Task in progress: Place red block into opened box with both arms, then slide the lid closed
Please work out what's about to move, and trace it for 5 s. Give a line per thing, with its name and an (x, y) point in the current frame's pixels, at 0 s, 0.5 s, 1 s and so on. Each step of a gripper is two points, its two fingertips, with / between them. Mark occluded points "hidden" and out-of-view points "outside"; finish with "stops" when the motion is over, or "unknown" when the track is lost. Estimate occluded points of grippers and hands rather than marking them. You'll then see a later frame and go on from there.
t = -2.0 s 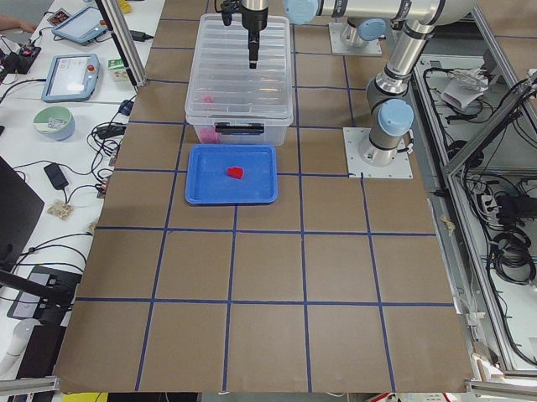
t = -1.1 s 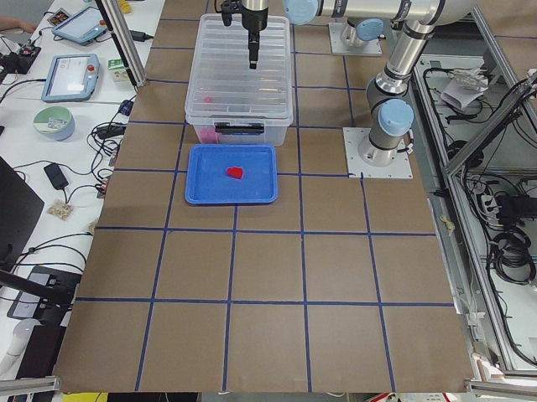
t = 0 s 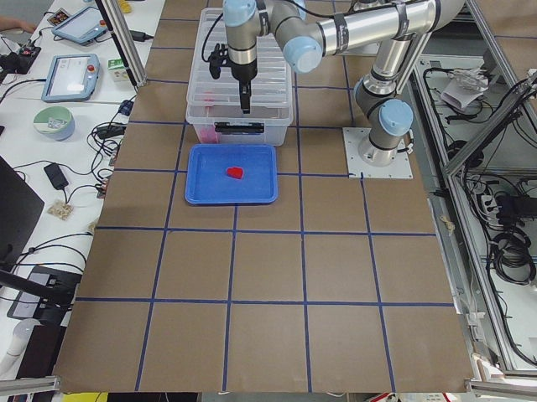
red block: (235, 173) (235, 173) (235, 173) (234, 172) (233, 171) (232, 145) (234, 122) (239, 118) (244, 114) (248, 111) (249, 115)
clear ribbed plastic lid: (241, 56) (242, 47) (243, 38) stops
robot's left gripper: (247, 114)/(247, 94) (240, 154)/(241, 132) (234, 175)/(238, 154) (237, 184)/(240, 164) (236, 179)/(238, 170) (234, 161)/(235, 153) (239, 108)/(240, 101) (246, 97)/(247, 90) (247, 111)/(249, 105) (251, 119)/(252, 113) (250, 123)/(251, 115)
robot's right gripper: (243, 20)/(243, 8) (242, 10)/outside (242, 4)/outside (243, 0)/outside outside outside outside outside outside outside outside

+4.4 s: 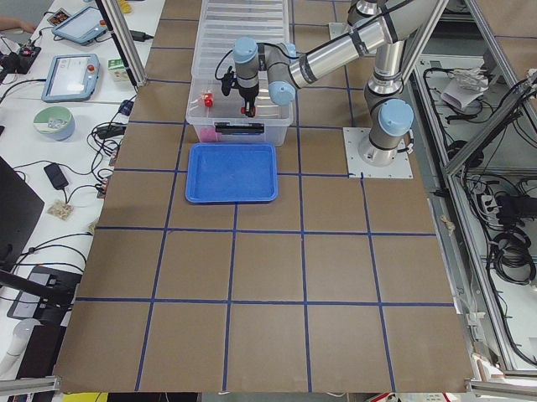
clear ribbed plastic lid: (243, 33) (243, 33) (243, 33) (243, 33) (243, 34) (243, 36) (243, 37) (243, 45) (242, 54) (242, 63) (242, 67)
robot's left gripper: (251, 118)/(252, 111) (251, 123)/(252, 116) (247, 119)/(248, 102) (245, 89)/(246, 71) (253, 70)/(255, 53) stops
robot's right gripper: outside outside outside outside outside outside outside (245, 5)/outside (245, 14)/(244, 3) (244, 17)/(243, 6) (239, 1)/outside

